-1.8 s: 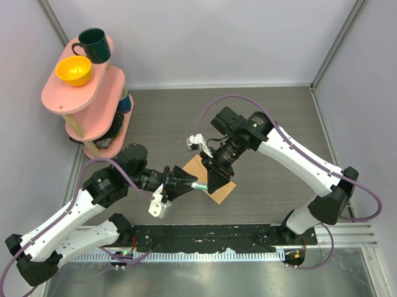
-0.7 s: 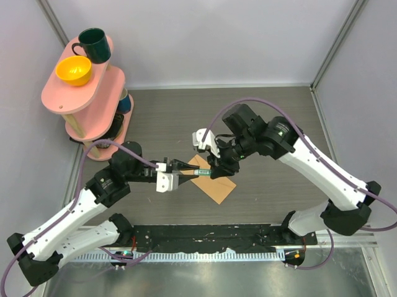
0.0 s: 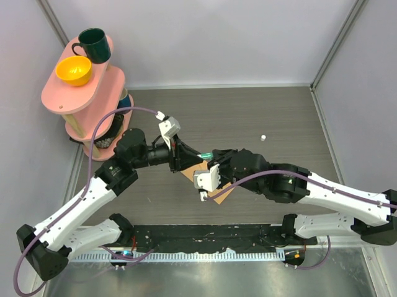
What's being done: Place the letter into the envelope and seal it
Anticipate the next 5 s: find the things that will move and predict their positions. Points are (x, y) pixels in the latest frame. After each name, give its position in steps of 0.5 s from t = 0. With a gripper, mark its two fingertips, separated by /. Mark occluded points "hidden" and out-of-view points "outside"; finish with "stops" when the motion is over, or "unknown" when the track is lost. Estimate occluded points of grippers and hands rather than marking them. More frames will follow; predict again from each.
green and white glue stick: (209, 155) (200, 164) (200, 172) (199, 176) (200, 173) (203, 166) hidden hidden (201, 173) (198, 178) (199, 177)
robot's left gripper: (201, 155)/(203, 158) (194, 161)/(194, 167) (193, 169)/(192, 174) (193, 173)/(192, 178) (194, 171)/(194, 176) (202, 159)/(203, 162) (204, 157)/(205, 155) (179, 137)/(182, 139) (181, 158)/(180, 178) (190, 170)/(188, 181) (191, 176)/(189, 180)
robot's right gripper: (212, 157)/(212, 152) (205, 163)/(208, 137) (202, 189)/(201, 169) (201, 185)/(200, 176) (201, 180)/(201, 174) (208, 166)/(208, 160) (212, 160)/(212, 154) (208, 158)/(209, 152) (202, 183)/(201, 179) (198, 185)/(198, 182) (199, 187)/(199, 184)

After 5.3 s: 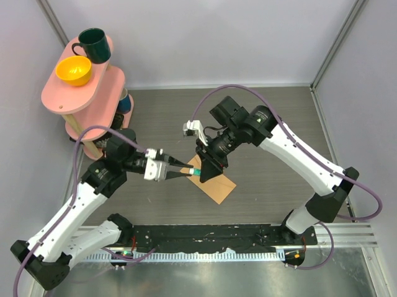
green and white glue stick: (200, 173) hidden hidden (205, 161) (203, 172) (203, 177) (204, 178) (204, 173) hidden (213, 157) (213, 142)
robot's left gripper: (193, 169)/(193, 174) (201, 146)/(202, 147) (196, 142)/(198, 134) (172, 118)/(179, 131) (187, 160)/(185, 179) (194, 172)/(191, 184) (198, 175)/(196, 182) (198, 171)/(198, 173) (207, 162)/(207, 163) (207, 158)/(207, 158) (180, 139)/(184, 147)
robot's right gripper: (201, 180)/(201, 176) (208, 151)/(208, 144) (207, 144)/(206, 139) (207, 153)/(208, 147) (204, 181)/(204, 178) (204, 184)/(204, 181) (204, 186)/(204, 183) (205, 176)/(206, 172) (213, 164)/(212, 158) (213, 154)/(212, 150) (214, 142)/(216, 136)

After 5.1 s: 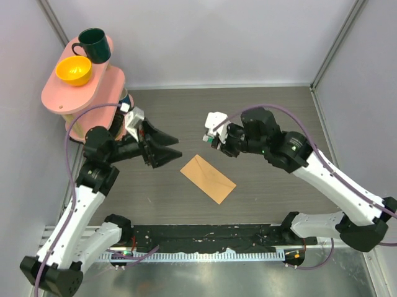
green and white glue stick: (213, 140) (205, 156) (203, 162) (204, 167) (204, 169) (203, 171) (200, 169) (195, 161) (193, 154) stops
robot's left gripper: (178, 140)/(182, 152) (173, 156)/(174, 174) (186, 158)/(183, 175) (193, 155)/(191, 170) (203, 162)/(201, 171) (205, 167)/(203, 172) (201, 171)/(201, 177) (195, 162)/(197, 166) stops
robot's right gripper: (213, 145)/(215, 139) (202, 162)/(205, 160) (200, 168)/(202, 168) (200, 172)/(203, 172) (199, 176)/(201, 176) (199, 177)/(201, 177) (216, 134)/(226, 133) (258, 127)/(276, 122) (261, 138)/(272, 133) (259, 141)/(269, 137) (260, 140)/(265, 138)

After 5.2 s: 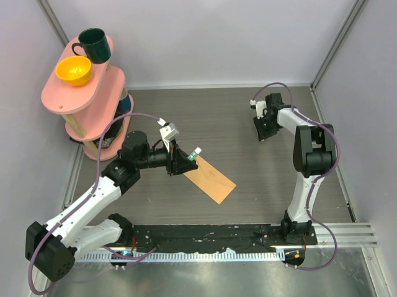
green and white glue stick: (193, 155) (192, 158) (191, 159) (191, 159) (191, 157) (192, 157) (191, 156) (191, 157) (192, 161) (192, 163) (192, 165)
small white cap: (263, 138) (246, 139) (223, 140) (203, 142) (203, 146) (202, 148) (200, 148) (200, 149) (198, 153) (197, 156) (197, 159)
robot's right gripper: (261, 140)/(264, 138) (244, 123)/(246, 121) (212, 140)/(212, 140) (203, 144)/(204, 143) (203, 147)/(203, 147) (202, 148)/(202, 147) (201, 150)/(200, 149) (199, 151)/(199, 148) (198, 156)/(198, 152) (196, 162)/(197, 158) (196, 162)/(197, 158)

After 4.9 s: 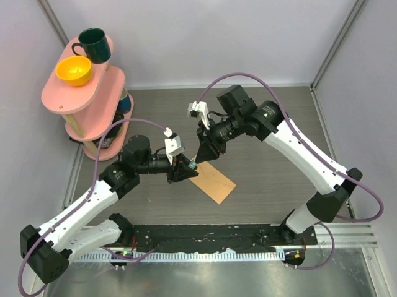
green and white glue stick: (192, 165) (192, 166) (191, 168) (201, 161) (232, 139) (256, 144) (266, 148) stops
small white cap: (197, 158) (197, 159) (196, 162) (207, 154) (236, 135) (258, 140) (268, 144) (266, 143) stops
robot's left gripper: (197, 167)/(198, 171) (197, 166)/(198, 171) (195, 169)/(197, 174) (194, 150)/(198, 168) (185, 160)/(189, 182) (185, 161)/(188, 182) (184, 161)/(188, 182) (184, 159)/(189, 180) (184, 159)/(189, 180) (183, 157)/(189, 180) (172, 136)/(186, 151)
robot's right gripper: (196, 162)/(197, 159) (196, 163)/(197, 159) (196, 165)/(198, 162) (208, 155)/(210, 153) (237, 134)/(239, 132) (262, 145)/(265, 143) (267, 145)/(270, 143) (264, 144)/(267, 142) (262, 146)/(268, 143) (258, 148)/(274, 140) (266, 106)/(287, 98)

